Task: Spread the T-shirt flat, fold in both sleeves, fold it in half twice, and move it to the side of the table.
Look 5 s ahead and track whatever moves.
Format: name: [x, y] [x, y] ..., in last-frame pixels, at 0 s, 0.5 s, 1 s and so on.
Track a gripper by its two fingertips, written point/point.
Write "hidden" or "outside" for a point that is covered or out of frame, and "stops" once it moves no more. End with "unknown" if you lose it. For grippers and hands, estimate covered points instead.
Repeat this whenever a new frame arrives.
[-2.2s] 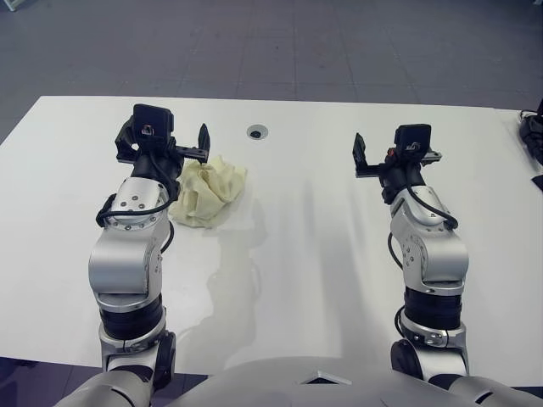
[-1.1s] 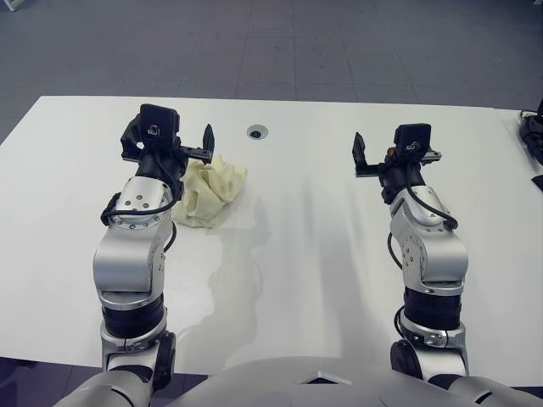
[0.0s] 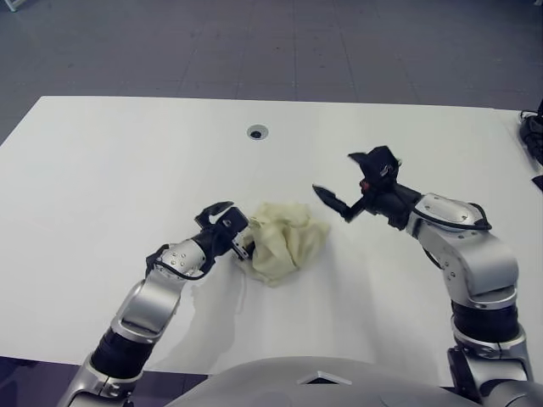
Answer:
pale yellow T-shirt: [282, 242] [284, 247] [283, 247] [284, 247] [287, 247] [287, 227] [284, 177] [282, 128] [315, 91] [379, 84] [357, 104]
left gripper: [257, 240]/[233, 203] [262, 217]/[222, 187] [249, 202]/[204, 173] [259, 215]/[230, 175] [260, 225]/[248, 194] [255, 207]/[254, 185] [243, 146]/[242, 131] [231, 86]/[230, 78] [223, 50]/[222, 46] outside [231, 86]/[225, 78]
right gripper: [312, 185]/[348, 155] [300, 240]/[310, 201] [294, 241]/[302, 226] [304, 251]/[312, 243] [312, 253]/[320, 245] [321, 227]/[329, 219] [333, 161]/[340, 153] [346, 94]/[351, 87] [353, 54]/[358, 47] outside [376, 8]/[380, 4]

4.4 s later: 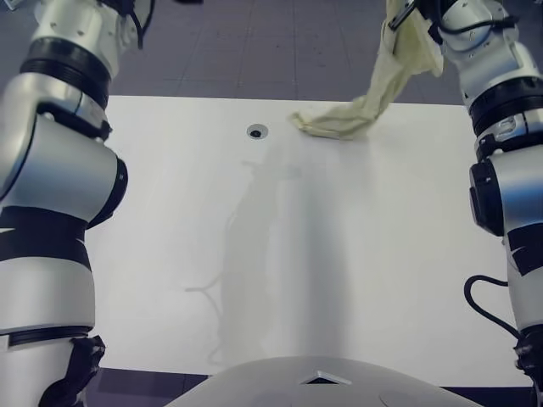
pale yellow T-shirt: [384, 76] [361, 105] [344, 103] [336, 97] [323, 94] [303, 71] [287, 43] [277, 51] [281, 111] [284, 167] [288, 223]
left gripper: outside [219, 78]/[215, 72] [281, 117]/[266, 101] [311, 142]/[294, 124] [281, 106]/[273, 97] [245, 31]/[243, 29] outside outside [204, 71]/[202, 64] [216, 132]/[213, 113] [228, 193]/[224, 162]
right gripper: outside [378, 9]/[382, 4] [369, 3]/[372, 1] outside [361, 0]/[365, 0] [370, 0]/[373, 0] outside outside [365, 83]/[371, 73] [359, 131]/[366, 113] [353, 178]/[361, 153]

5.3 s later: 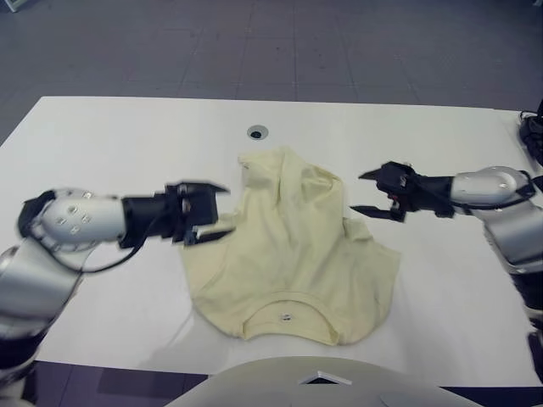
pale yellow T-shirt: [290, 256] [288, 259] [286, 269] [286, 269] [286, 252] [286, 235] [285, 238] [283, 245] [287, 243] [291, 241] [295, 238]
left gripper: [235, 230]/[230, 191] [250, 216]/[249, 173] [234, 223]/[231, 179] [238, 209]/[233, 165] [241, 194]/[232, 150] [243, 179]/[231, 136] [259, 179]/[249, 132] [262, 187]/[253, 141] [241, 192]/[221, 155] [219, 198]/[189, 170] [198, 204]/[158, 184]
right gripper: [350, 207]/[358, 177] [315, 212]/[320, 170] [312, 171]/[332, 130] [321, 177]/[334, 144] [335, 158]/[350, 125] [349, 138]/[366, 106] [337, 169]/[350, 136] [343, 159]/[359, 125] [347, 154]/[370, 126] [351, 150]/[382, 127] [356, 146]/[394, 129]

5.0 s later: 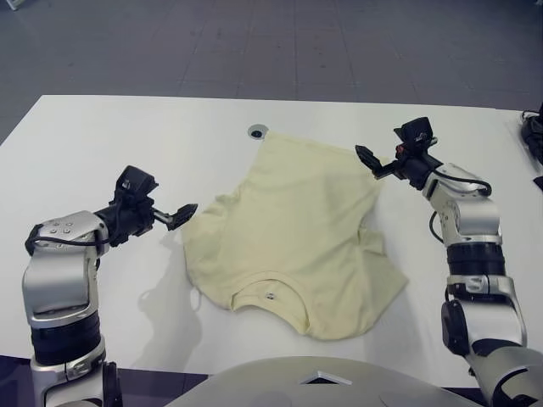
pale yellow T-shirt: [295, 238] [295, 238] [295, 238] [296, 238] [299, 238] [304, 239] [305, 239] [305, 239] [306, 237] [321, 233] [331, 231]
left gripper: [198, 204]/[158, 184] [190, 238]/[170, 231] [192, 226]/[186, 223] [199, 224]/[193, 222] [240, 225]/[233, 221] [262, 212]/[245, 202] [253, 200]/[214, 189] [256, 200]/[211, 187] [256, 200]/[210, 186] [253, 200]/[207, 190] [254, 201]/[208, 191]
right gripper: [356, 146]/[394, 129] [351, 109]/[398, 97] [351, 107]/[397, 95] [352, 107]/[399, 95] [353, 125]/[399, 114] [361, 186]/[399, 182] [387, 263]/[418, 259] [385, 277]/[404, 273] [393, 269]/[404, 266] [402, 256]/[411, 253] [393, 243]/[402, 240]

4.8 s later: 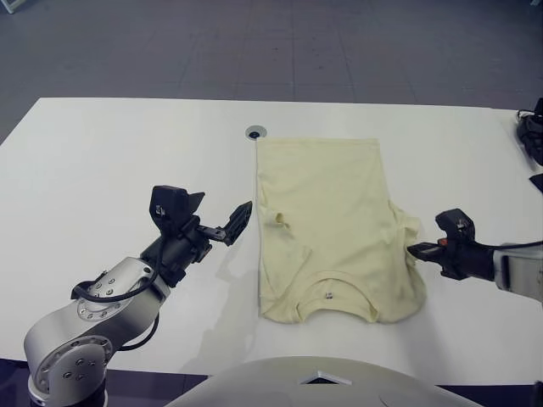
pale yellow T-shirt: [333, 231] [329, 231] [326, 230] [325, 229] [325, 229] [324, 229] [324, 230] [324, 230] [322, 230] [315, 227] [303, 233]
left gripper: [252, 201]/[205, 192] [258, 201]/[212, 188] [261, 199]/[216, 187] [261, 210]/[216, 194] [260, 220]/[217, 202] [261, 246]/[225, 220] [264, 294]/[246, 254] [267, 318]/[261, 279] [268, 304]/[269, 291] [253, 298]/[253, 291] [234, 307]/[233, 300]
right gripper: [406, 248]/[416, 245] [372, 236]/[381, 232] [330, 226]/[338, 223] [348, 251]/[356, 231] [367, 275]/[374, 240] [379, 298]/[383, 252] [382, 319]/[379, 269] [382, 325]/[376, 283] [377, 309]/[375, 293] [369, 295]/[370, 288] [361, 304]/[363, 295]

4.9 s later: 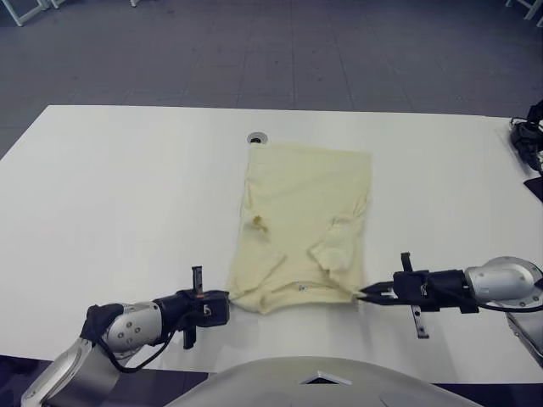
pale yellow T-shirt: [303, 227] [305, 258] [302, 222] [300, 200] [301, 192] [302, 191] [302, 190] [307, 199] [309, 209] [309, 218] [310, 228]
left gripper: [231, 299]/[230, 293] [246, 337]/[243, 328] [238, 233]/[234, 225] [239, 168]/[234, 160] [246, 149]/[241, 143] [241, 131]/[230, 125] [263, 172]/[236, 145] [248, 176]/[215, 138] [245, 179]/[214, 142] [249, 187]/[220, 152] [252, 194]/[226, 162]
right gripper: [356, 298]/[359, 290] [378, 328]/[381, 317] [357, 225]/[361, 215] [349, 170]/[354, 162] [347, 156]/[353, 148] [346, 137]/[357, 125] [350, 175]/[355, 143] [354, 216]/[346, 177] [345, 212]/[338, 171] [333, 196]/[330, 156] [320, 181]/[322, 141]

